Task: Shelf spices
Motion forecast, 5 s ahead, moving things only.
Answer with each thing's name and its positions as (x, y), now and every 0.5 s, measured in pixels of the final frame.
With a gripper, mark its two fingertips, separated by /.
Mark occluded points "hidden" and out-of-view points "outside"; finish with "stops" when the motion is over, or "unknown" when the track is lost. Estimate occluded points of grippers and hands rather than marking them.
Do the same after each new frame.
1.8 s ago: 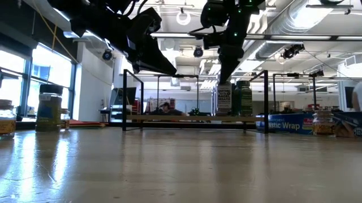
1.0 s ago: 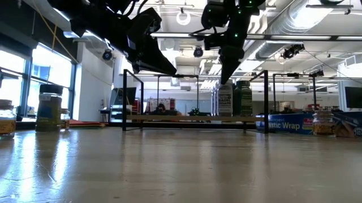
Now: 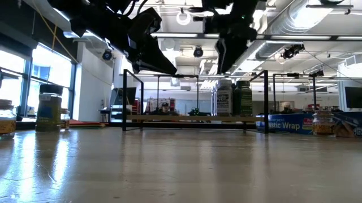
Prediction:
robot's left gripper: (176, 73)/(176, 73) (177, 72)/(177, 72) (177, 71)/(177, 71) (177, 72)/(177, 72) (178, 70)/(178, 70) (178, 70)/(178, 70) (179, 68)/(179, 68) (179, 68)/(179, 68) (180, 65)/(180, 65) (166, 35)/(166, 35) (151, 18)/(151, 18)
robot's right gripper: (223, 73)/(219, 74) (224, 96)/(224, 96) (229, 97)/(229, 96) (231, 94)/(231, 94) (247, 79)/(247, 78) (247, 93)/(246, 93) (241, 100)/(241, 100) (248, 74)/(248, 73) (291, 50)/(291, 50) outside outside

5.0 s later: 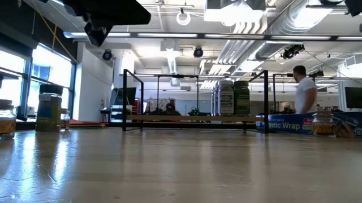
red spice jar: hidden hidden (359, 104) (236, 106) (205, 107) (197, 108) (189, 109) (189, 109) (189, 109) (191, 109) (198, 77)
robot's left gripper: (151, 18)/(151, 18) (151, 19)/(151, 19) (155, 22)/(155, 22) (157, 25)/(157, 25) (150, 19)/(150, 19) (158, 77)/(164, 72) (176, 95)/(188, 91) (184, 82)/(197, 76) (188, 85)/(200, 80) (192, 91)/(201, 88) (201, 49)/(209, 43)
robot's right gripper: outside outside outside (227, 102)/(225, 103) (212, 72)/(208, 73) (323, 56)/(308, 66) (319, 38)/(314, 66) (291, 47)/(291, 68) stops

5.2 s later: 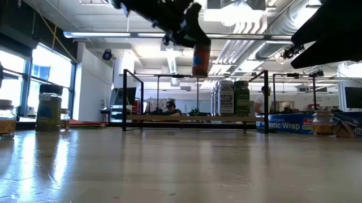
red spice jar: (201, 58) (201, 83) (198, 100) stops
olive-green spice jar with black lid: (49, 108) (49, 108) (49, 108) (49, 108) (49, 108) (49, 108) (49, 108) (54, 109) (58, 109) (58, 109) (63, 104)
robot's left gripper: (202, 48)/(209, 44) (200, 84)/(206, 82) (197, 90)/(204, 89) (197, 90)/(206, 89) (192, 66)/(199, 64) outside (49, 75)/(50, 71) (47, 86)/(62, 84) (44, 85)/(62, 88) (54, 91)/(72, 95) (59, 95)/(73, 98)
robot's right gripper: (291, 45)/(291, 66) (291, 44)/(291, 66) (291, 45)/(291, 66) (291, 44)/(291, 66) (291, 44)/(291, 66) (287, 41)/(288, 62) stops

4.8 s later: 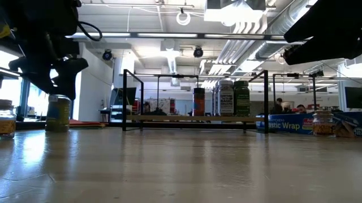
olive-green spice jar with black lid: (58, 109) (69, 96) (173, 32) (194, 74) (202, 96) (202, 100) (203, 100) (202, 100) stops
robot's left gripper: (58, 95)/(75, 98) (72, 84)/(82, 85) (168, 27)/(176, 18) (199, 76)/(208, 74) (198, 84)/(208, 83) (199, 91)/(208, 91) (200, 89)/(209, 89) (197, 90)/(209, 90) (194, 75)/(205, 76) (178, 96)/(187, 98) (182, 96)/(190, 97)
robot's right gripper: (284, 42)/(285, 62) (284, 42)/(285, 62) (296, 18)/(291, 46) outside outside outside outside stops

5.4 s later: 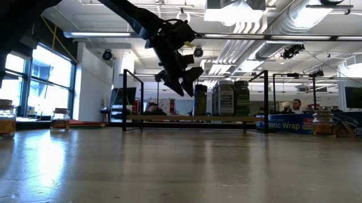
orange spice jar: hidden hidden hidden hidden hidden hidden hidden hidden hidden (52, 65) (196, 60)
robot's left gripper: (184, 95)/(192, 96) (174, 85)/(181, 87) (155, 17)/(155, 12) outside outside outside outside outside outside (74, 47)/(55, 33) (188, 50)/(194, 45)

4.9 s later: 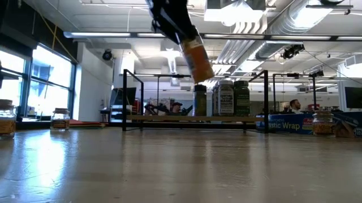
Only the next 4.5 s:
orange spice jar: (196, 55) (199, 79) (200, 96) stops
robot's left gripper: (187, 46)/(192, 39) (193, 72)/(200, 68) (194, 86)/(202, 85) (197, 84)/(206, 83) (197, 67)/(204, 67) (190, 90)/(194, 92) (195, 96)/(198, 98) (198, 96)/(201, 97) (203, 95)/(206, 97) (206, 93)/(210, 95)

